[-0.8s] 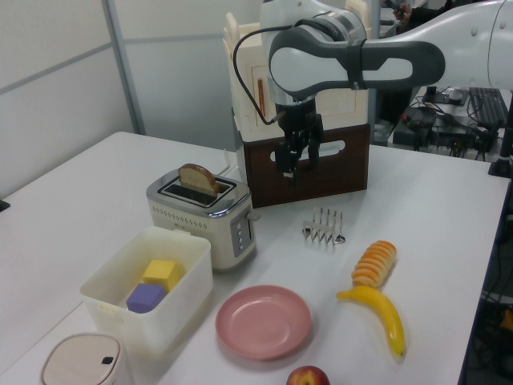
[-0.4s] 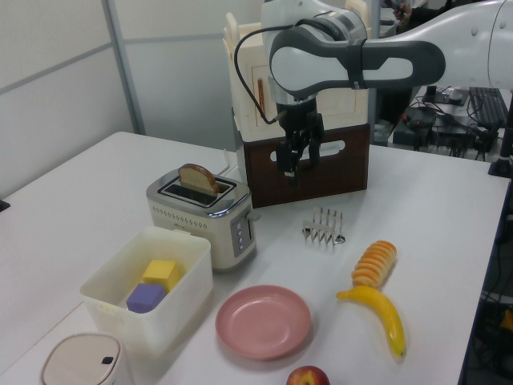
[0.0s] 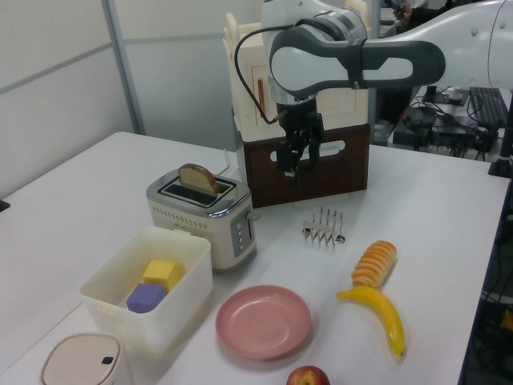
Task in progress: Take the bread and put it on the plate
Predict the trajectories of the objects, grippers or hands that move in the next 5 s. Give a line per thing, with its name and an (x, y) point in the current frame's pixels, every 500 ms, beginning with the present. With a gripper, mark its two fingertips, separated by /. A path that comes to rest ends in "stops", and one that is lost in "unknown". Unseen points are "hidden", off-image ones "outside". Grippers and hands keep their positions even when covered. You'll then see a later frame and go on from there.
slice of bread: (201, 191) (201, 191) (201, 191) (201, 191) (201, 191) (201, 191) (199, 191) (194, 146) (207, 141) (247, 207) (257, 258)
gripper: (314, 164)/(294, 184) (314, 164)/(295, 185) (312, 170)/(297, 187) (283, 168)/(274, 178) (235, 169)/(222, 179) (209, 177)/(195, 186) (204, 176)/(198, 179) (201, 131)/(198, 133) (212, 116)/(209, 116) (249, 175)/(246, 175) (261, 227)/(258, 227)

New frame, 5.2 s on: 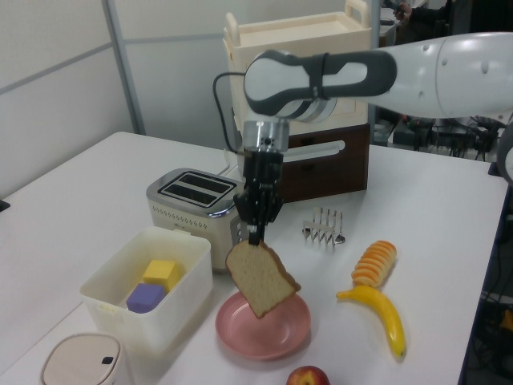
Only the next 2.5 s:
slice of bread: (261, 277) (252, 302) (261, 319) stops
gripper: (257, 243)/(254, 243) (257, 262)/(241, 264) (261, 234)/(234, 239) (283, 203)/(258, 220) (304, 158)/(278, 175) unknown

